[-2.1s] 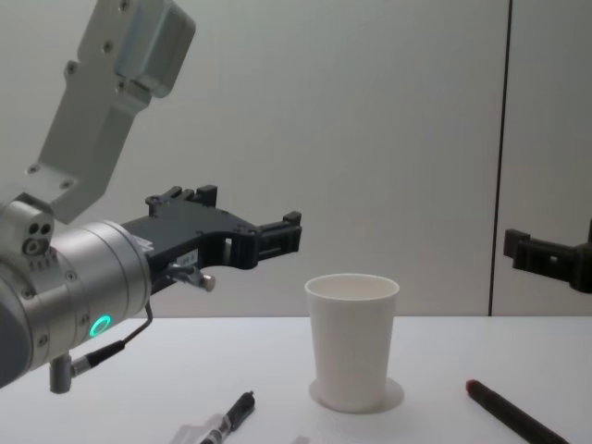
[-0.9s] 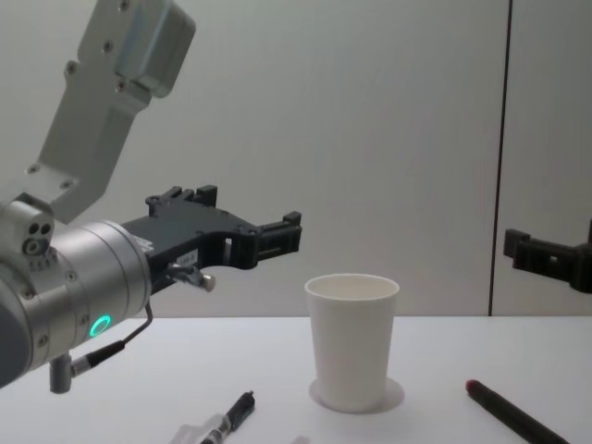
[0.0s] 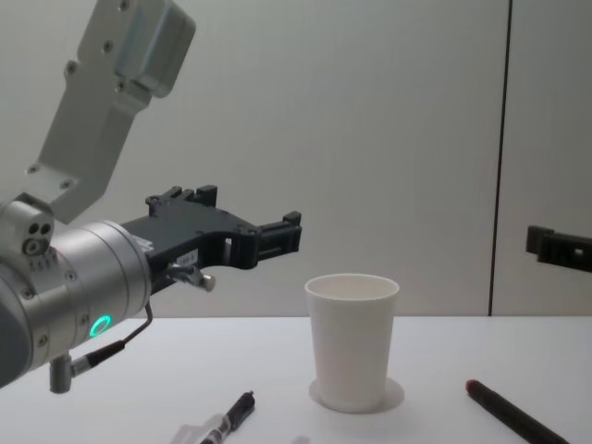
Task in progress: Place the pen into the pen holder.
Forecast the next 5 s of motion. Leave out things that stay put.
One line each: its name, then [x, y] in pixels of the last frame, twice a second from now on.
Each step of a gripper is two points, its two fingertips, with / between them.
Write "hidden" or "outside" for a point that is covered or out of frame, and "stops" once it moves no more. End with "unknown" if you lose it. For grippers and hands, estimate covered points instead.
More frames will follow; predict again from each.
right gripper: [535, 241]/[590, 230] [529, 252]/[590, 244] [510, 274]/[583, 266] [491, 295]/[575, 289] [491, 324]/[571, 324] [483, 353]/[561, 353] [472, 370]/[549, 369] [473, 380]/[548, 378] [478, 387]/[551, 382] [472, 393]/[542, 385] [464, 400]/[534, 389]

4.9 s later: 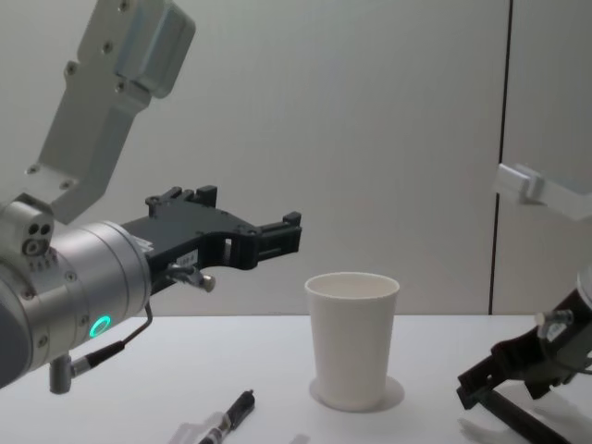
black marker with red ends: [520, 418] [520, 418] [520, 418] [520, 419] [521, 419] [524, 421] [528, 417] [529, 392] [526, 350] [513, 303] [492, 252]
right gripper: [465, 399]/[536, 388] [460, 403]/[529, 389] [458, 405]/[527, 389] [463, 406]/[518, 391] [473, 405]/[503, 394] [480, 405]/[494, 396] [482, 398]/[493, 389] [480, 366]/[491, 358] [476, 315]/[486, 306] [467, 263]/[478, 254] [451, 209]/[464, 201]

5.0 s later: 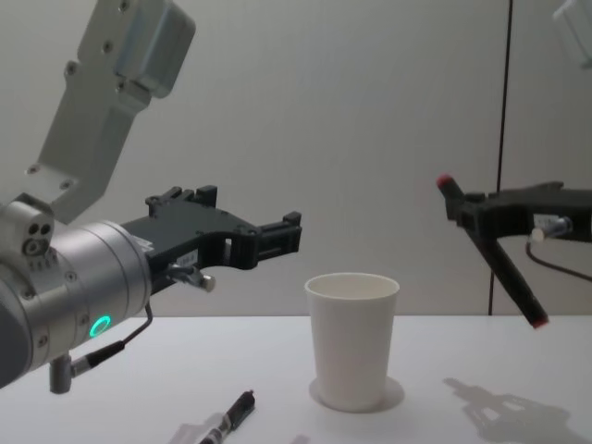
black marker with red ends: [492, 252] [462, 212] [431, 204] [403, 197] [386, 199] [369, 201] [357, 208] [352, 223] [350, 234] [348, 247] [342, 273]
right gripper: [451, 209]/[464, 201] [428, 166]/[442, 159] [400, 160]/[414, 153] [375, 156]/[390, 148] [361, 157]/[377, 150] [348, 158]/[364, 151] [337, 164]/[354, 157] [332, 179]/[350, 172] [330, 191]/[347, 183] [329, 198]/[350, 190] [329, 197]/[366, 186]

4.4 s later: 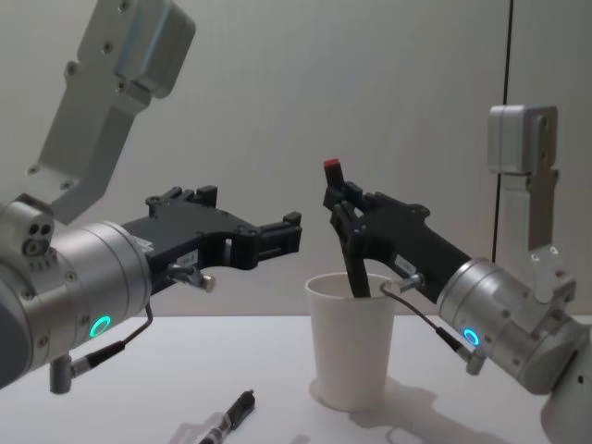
black marker with red ends: [349, 242] [343, 268] [338, 294] [332, 319] stops
right gripper: [329, 198]/[347, 191] [329, 197]/[363, 187] [329, 197]/[379, 183] [328, 196]/[395, 179] [374, 196]/[443, 179] [419, 198]/[490, 182] [461, 214]/[533, 200] [503, 230]/[575, 218] [530, 250]/[590, 239] [541, 263]/[590, 253] [546, 268]/[590, 259]

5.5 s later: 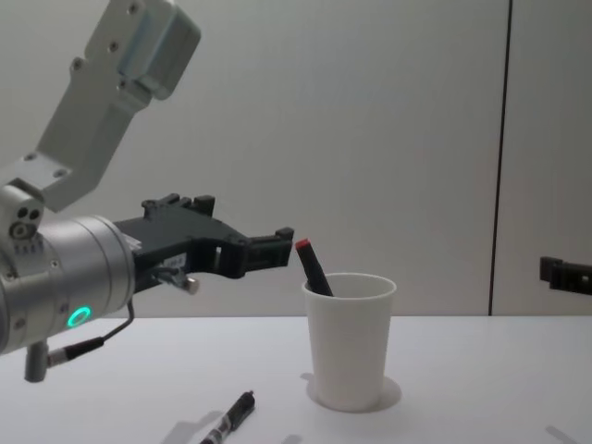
left gripper: [205, 208]/[285, 246] [187, 242]/[262, 277] [166, 285]/[240, 315] [155, 324]/[227, 351] [157, 354]/[227, 378] [163, 381]/[232, 408] [174, 407]/[241, 435] [181, 420]/[247, 442] [189, 430]/[250, 442] [197, 433]/[239, 442] [206, 436]/[228, 442]

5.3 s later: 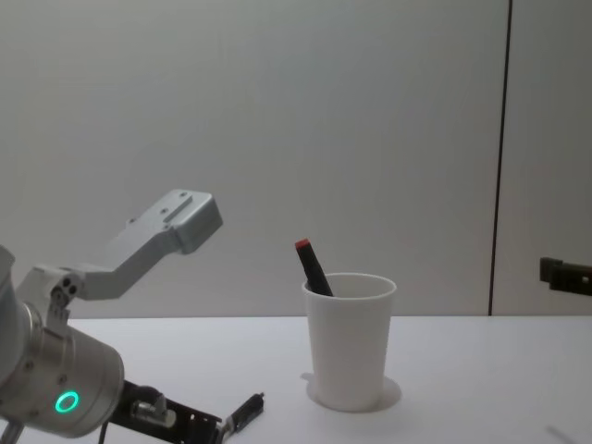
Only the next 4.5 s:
black and clear pen: [219, 435] [219, 432] [211, 406] [194, 353] [180, 304] [176, 256] [199, 225] [245, 216] [299, 216] [348, 214]
left gripper: [212, 438]/[219, 442] [211, 436]/[219, 441] [205, 406]/[213, 411] [191, 350]/[199, 355] [176, 302]/[184, 308] [169, 255]/[178, 260] [191, 225]/[200, 231] [236, 217]/[245, 223] [289, 216]/[298, 223] [339, 216]/[347, 222]

